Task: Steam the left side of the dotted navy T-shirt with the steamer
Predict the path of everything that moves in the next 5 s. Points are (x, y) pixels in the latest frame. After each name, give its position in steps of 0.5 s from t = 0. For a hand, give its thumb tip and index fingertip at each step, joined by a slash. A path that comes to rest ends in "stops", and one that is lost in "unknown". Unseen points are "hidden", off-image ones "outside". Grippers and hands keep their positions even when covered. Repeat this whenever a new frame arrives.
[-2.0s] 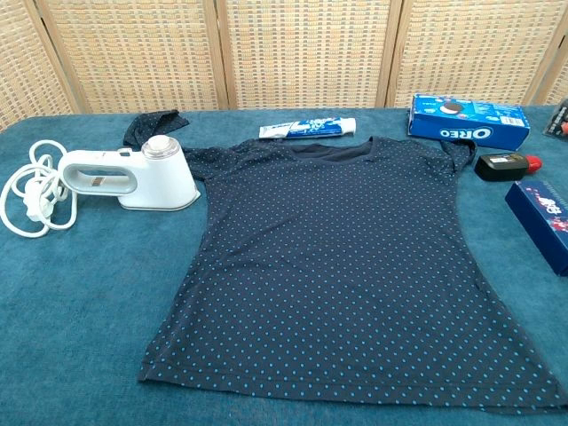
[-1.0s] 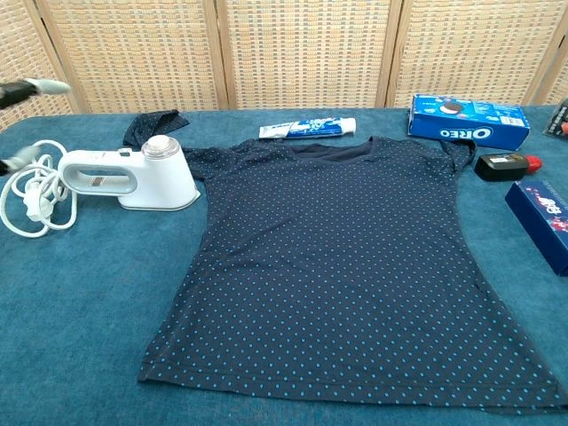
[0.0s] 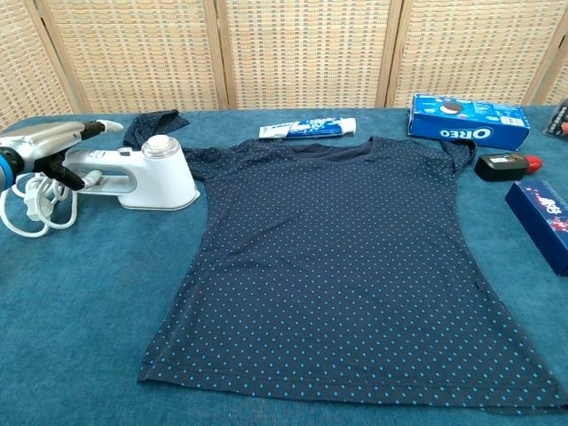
white handheld steamer: (133, 177) (133, 177) (132, 174) (126, 159) (142, 136) (213, 143) (259, 180) (273, 194) (309, 219) (347, 267) (352, 301)
robot hand: (100, 174)/(122, 128) (114, 178)/(140, 130) (123, 175)/(146, 133) (115, 161)/(125, 141) (130, 139)/(141, 114) (202, 143)/(216, 120) (246, 176)/(262, 155) (259, 190)/(275, 169) (292, 211)/(312, 189) (321, 253)/(350, 231) (322, 280)/(357, 261)

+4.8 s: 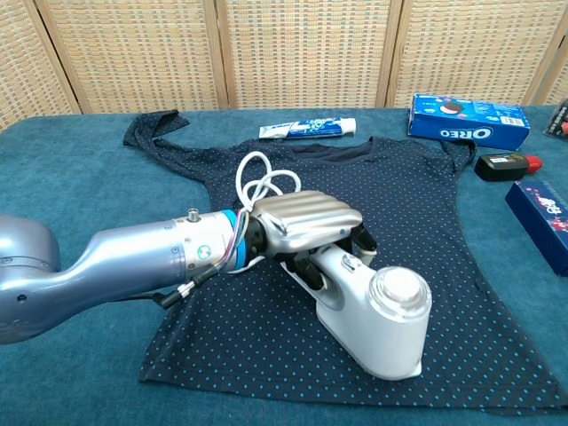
white handheld steamer: (360, 303) (340, 299) (290, 256) (251, 222) (257, 258) (263, 293) (269, 311) (233, 283) (239, 263) (279, 236) (283, 212)
robot hand: (328, 284)/(365, 263) (312, 275)/(346, 259) (268, 236)/(296, 220) (230, 206)/(255, 188) (232, 239)/(261, 223) (236, 270)/(269, 256) (245, 288)/(279, 273) (211, 260)/(242, 246) (216, 244)/(246, 227) (257, 223)/(283, 204) (263, 204)/(285, 184)

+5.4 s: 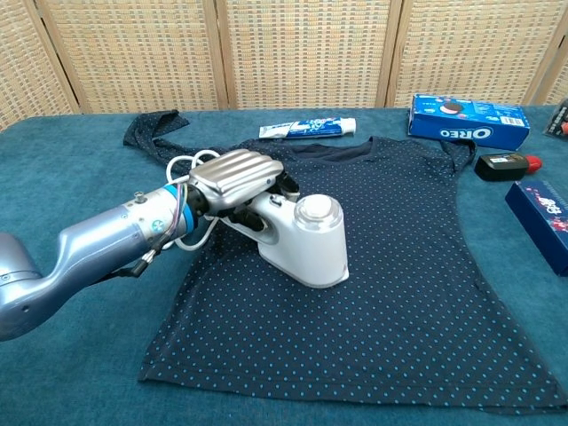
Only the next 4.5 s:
white handheld steamer: (290, 233) (299, 282) (289, 292) (248, 258) (190, 180) (140, 141) (135, 162) (149, 187) stops
robot hand: (268, 225)/(291, 205) (273, 263)/(302, 245) (264, 269)/(294, 254) (226, 238)/(254, 223) (168, 168)/(191, 146) (120, 134)/(136, 111) (118, 158)/(143, 127) (133, 187)/(173, 138) (118, 199)/(164, 117) (41, 184)/(60, 61)

